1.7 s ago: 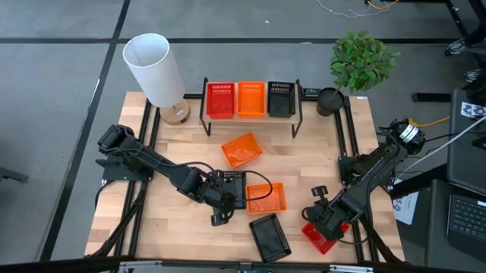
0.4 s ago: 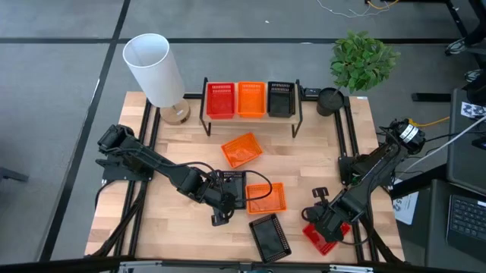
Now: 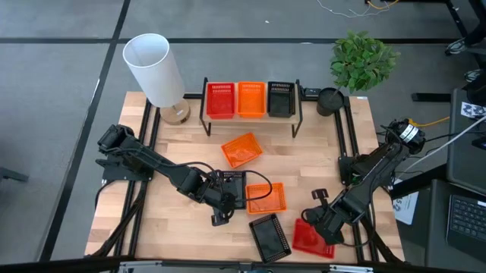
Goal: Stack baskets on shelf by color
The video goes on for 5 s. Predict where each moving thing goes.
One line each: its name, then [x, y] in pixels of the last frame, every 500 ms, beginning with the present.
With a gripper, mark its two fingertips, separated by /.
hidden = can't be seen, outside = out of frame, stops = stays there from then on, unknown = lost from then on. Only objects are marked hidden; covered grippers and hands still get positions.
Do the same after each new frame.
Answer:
red plastic basket: [314, 238] [314, 239] [314, 239] [315, 238] [317, 236] [312, 229] [308, 223] [306, 219] stops
robot's right gripper: [317, 220]/[317, 220] [316, 225]/[316, 219] [316, 225]/[315, 218] [316, 224]/[315, 219] [315, 222]/[315, 222] [315, 220]/[315, 220] [308, 208]/[308, 208] [305, 204]/[305, 204] [308, 209]/[308, 208] [308, 233]/[307, 227] [305, 233]/[305, 227]

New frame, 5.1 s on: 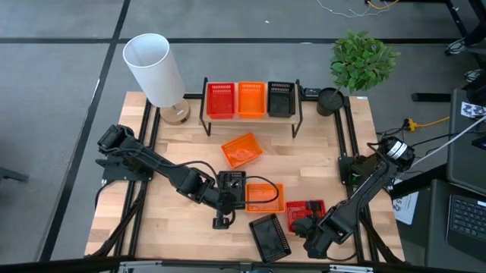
robot's right gripper: [305, 233]/[305, 227] [305, 232]/[305, 228] [306, 230]/[306, 230] [304, 228]/[304, 228] [303, 214]/[303, 214] [301, 219]/[301, 218] [293, 235]/[293, 226] [291, 231]/[292, 220] [292, 229]/[293, 221] [293, 230]/[293, 229] [293, 234]/[293, 233]

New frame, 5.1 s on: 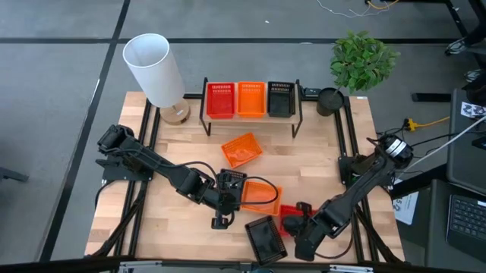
red plastic basket: [299, 221] [297, 198] [296, 199] [295, 178] [293, 152] [286, 155] [283, 162] stops
robot's left gripper: [236, 204]/[236, 205] [236, 204]/[236, 205] [236, 204]/[236, 205] [233, 201]/[233, 201] [221, 206]/[221, 207] [219, 211]/[219, 211] [212, 208]/[212, 208] [192, 203]/[192, 204] [212, 201]/[211, 201] [215, 196]/[215, 196] [217, 191]/[217, 191]
robot's right gripper: [292, 234]/[292, 234] [289, 210]/[289, 210] [291, 202]/[291, 202] [290, 184]/[290, 184] [286, 162]/[286, 162] [278, 158]/[278, 158] [275, 169]/[276, 161] [255, 176]/[255, 168] [279, 176]/[281, 167] [281, 217]/[280, 208] [278, 263]/[274, 254]

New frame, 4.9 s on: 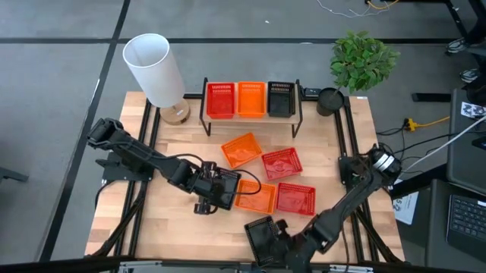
black plastic basket: [265, 240] [264, 240] [263, 245] [268, 196] [280, 108] [286, 77] [286, 88] [283, 93] [282, 95] [281, 98] [280, 101]
robot's left gripper: [217, 190]/[217, 191] [218, 191]/[217, 191] [217, 191]/[217, 191] [212, 200]/[211, 200] [220, 168]/[220, 169] [219, 170]/[219, 170] [219, 168]/[219, 168] [220, 164]/[220, 165] stops
robot's right gripper: [278, 258]/[274, 249] [278, 260]/[276, 251] [279, 262]/[279, 262] [284, 212]/[284, 212] [290, 135]/[290, 135] [292, 96]/[292, 96] [289, 99]/[289, 99] [289, 108]/[289, 108] [289, 108]/[289, 107] [289, 109]/[289, 109] [289, 111]/[289, 104]

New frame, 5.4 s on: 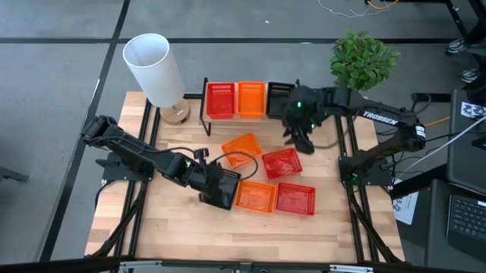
orange plastic basket: [241, 150] [241, 150] [241, 150] [241, 150] [241, 150] [240, 150] [240, 134] [247, 96] [249, 92] [249, 95] [250, 99]
robot's left gripper: [217, 174]/[217, 175] [212, 207]/[212, 207] [230, 179]/[229, 179] [227, 158]/[225, 160] [229, 156]/[225, 161] [226, 157]/[226, 157] [232, 182]/[232, 182] [249, 119]/[249, 119] [243, 109]/[243, 109] [243, 106]/[243, 107] [246, 102]/[247, 108]
robot's right gripper: [285, 146]/[284, 139] [291, 170]/[289, 163] [305, 172]/[304, 164] [306, 180]/[304, 171] [306, 180]/[304, 172] [305, 180]/[303, 172] [306, 180]/[305, 171] [315, 185]/[314, 176] [320, 193]/[319, 184] stops

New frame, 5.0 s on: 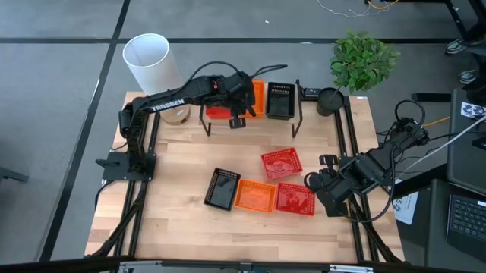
black plastic basket: [222, 189] [222, 189] [222, 189] [222, 189] [221, 189] [215, 187] [204, 180] stops
robot's left gripper: [246, 102]/[247, 108] [249, 177]/[247, 183] [243, 207]/[241, 212] [239, 207]/[237, 212] [259, 201]/[256, 206] [247, 188]/[243, 192] [256, 191]/[257, 195] [253, 196]/[251, 200] [234, 182]/[230, 186] stops
robot's right gripper: [320, 194]/[319, 185] [318, 190]/[317, 181] [320, 194]/[319, 185] [321, 201]/[321, 192] [320, 206]/[320, 197] stops

